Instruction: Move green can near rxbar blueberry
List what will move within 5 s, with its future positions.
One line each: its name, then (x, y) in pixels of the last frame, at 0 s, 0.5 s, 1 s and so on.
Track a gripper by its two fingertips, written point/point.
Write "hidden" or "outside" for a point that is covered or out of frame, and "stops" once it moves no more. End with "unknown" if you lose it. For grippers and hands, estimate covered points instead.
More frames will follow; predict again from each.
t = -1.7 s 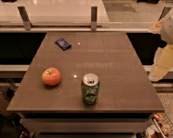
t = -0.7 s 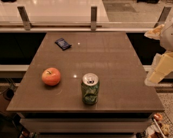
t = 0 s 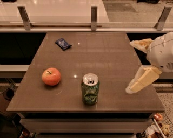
green soda can: (90, 89) (90, 89) (90, 89) (90, 89) (90, 89) (90, 88) (88, 85) (86, 83) (85, 85) (87, 80) (90, 66)
robot gripper with yellow fingers: (130, 43)/(128, 91) (119, 47)/(117, 96) (107, 51)/(106, 101) (95, 54)/(96, 104) (89, 58)/(91, 104) (86, 65)/(88, 101) (86, 72)/(85, 96) (85, 75)/(83, 92) (84, 76)/(82, 94) (86, 71)/(84, 89) (89, 58)/(86, 75)

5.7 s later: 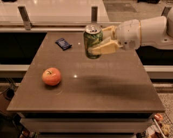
green soda can: (93, 41) (89, 25) (87, 20) (86, 19) (85, 21) (84, 23) (83, 26) (81, 31) (81, 32) (80, 33) (81, 35)
robot gripper with yellow fingers: (92, 33)/(89, 50) (89, 19)/(84, 33) (87, 15)/(81, 27) (86, 15)/(81, 26) (85, 17)/(80, 26) (84, 20)/(80, 28) (83, 23)/(78, 30) (81, 28)/(77, 34) (81, 30)/(76, 36) (80, 31)/(75, 36) (81, 32)/(77, 38)

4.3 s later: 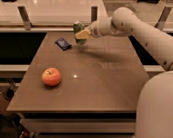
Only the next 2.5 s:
green soda can: (80, 33) (81, 35) (81, 36) stops
robot gripper with yellow fingers: (80, 30)/(75, 36) (81, 32)/(76, 37) (81, 33)/(76, 38) stops

